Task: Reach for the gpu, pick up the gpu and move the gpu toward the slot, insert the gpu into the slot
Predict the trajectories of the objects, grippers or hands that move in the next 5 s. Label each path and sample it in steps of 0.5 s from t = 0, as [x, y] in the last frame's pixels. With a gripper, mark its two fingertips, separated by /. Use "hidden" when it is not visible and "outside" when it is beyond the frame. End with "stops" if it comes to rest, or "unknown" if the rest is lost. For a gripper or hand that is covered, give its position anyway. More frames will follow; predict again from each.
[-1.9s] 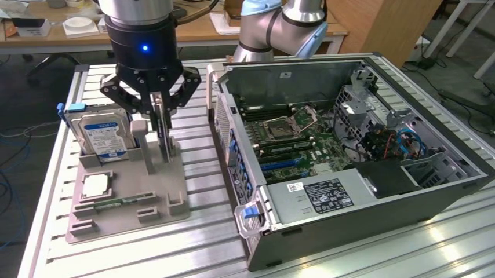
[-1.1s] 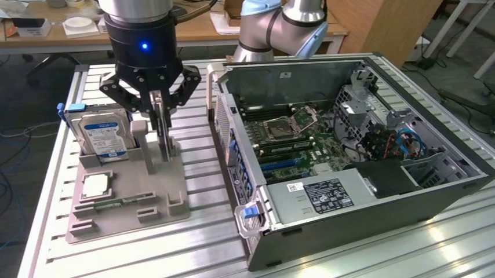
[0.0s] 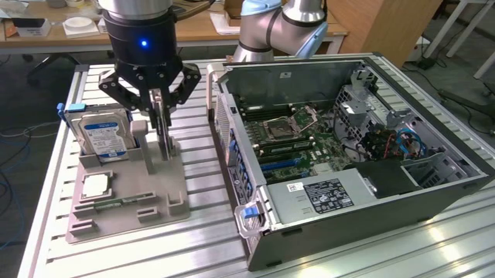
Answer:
graphics card: [162, 124] [161, 123] [161, 123] [161, 122] [161, 121] [160, 119] [160, 117] [159, 116] [159, 115] [158, 112] [157, 107]
gripper: [167, 126]/[157, 128] [167, 126]/[157, 127] [167, 125]/[157, 127] [167, 125]/[156, 126] [166, 122]/[156, 124] [166, 121]/[155, 123] [166, 120]/[155, 122] [166, 120]/[155, 121] [165, 119]/[154, 120] [164, 115]/[153, 116] [163, 113]/[152, 115]

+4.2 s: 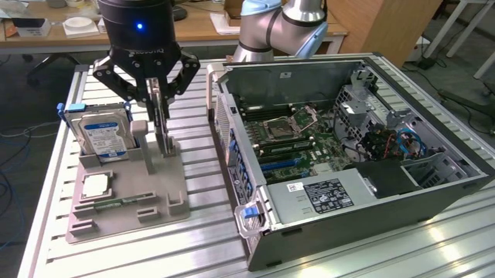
graphics card: [159, 114] [158, 110] [157, 107] [157, 106] [157, 104] [156, 103] [156, 102] [156, 101] [155, 99] stops
gripper: [165, 119]/[154, 120] [163, 113]/[152, 115] [163, 113]/[152, 114] [163, 112]/[152, 113] [163, 111]/[151, 112] [163, 109]/[151, 111] [162, 108]/[151, 109] [162, 107]/[150, 108] stops

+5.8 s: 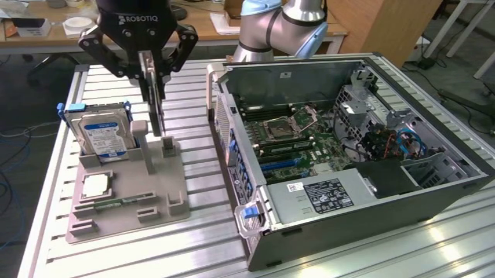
graphics card: [154, 93] [154, 92] [155, 91] [158, 91] [162, 91] [166, 91] [167, 91] [170, 90] [173, 90] [176, 90] [179, 90]
gripper: [161, 100]/[149, 102] [160, 99]/[148, 100] [161, 99]/[149, 100] [164, 98]/[152, 100] [166, 98]/[155, 100] [170, 98]/[159, 99] [172, 98]/[161, 99] [175, 97]/[163, 99] [178, 97]/[166, 98] [180, 97]/[169, 98] [183, 96]/[171, 98]

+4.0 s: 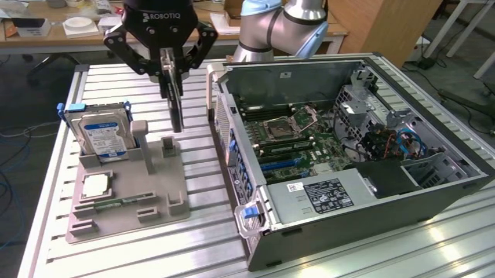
graphics card: [173, 90] [176, 90] [179, 90] [181, 90] [183, 90] [185, 90] [187, 90] [189, 90] [191, 90] stops
gripper: [178, 97]/[166, 98] [180, 97]/[169, 98] [183, 96]/[171, 98] [184, 96]/[173, 98] [186, 96]/[175, 98] [188, 96]/[177, 97] [190, 96]/[179, 97] [192, 95]/[181, 97] [193, 95]/[182, 97] stops

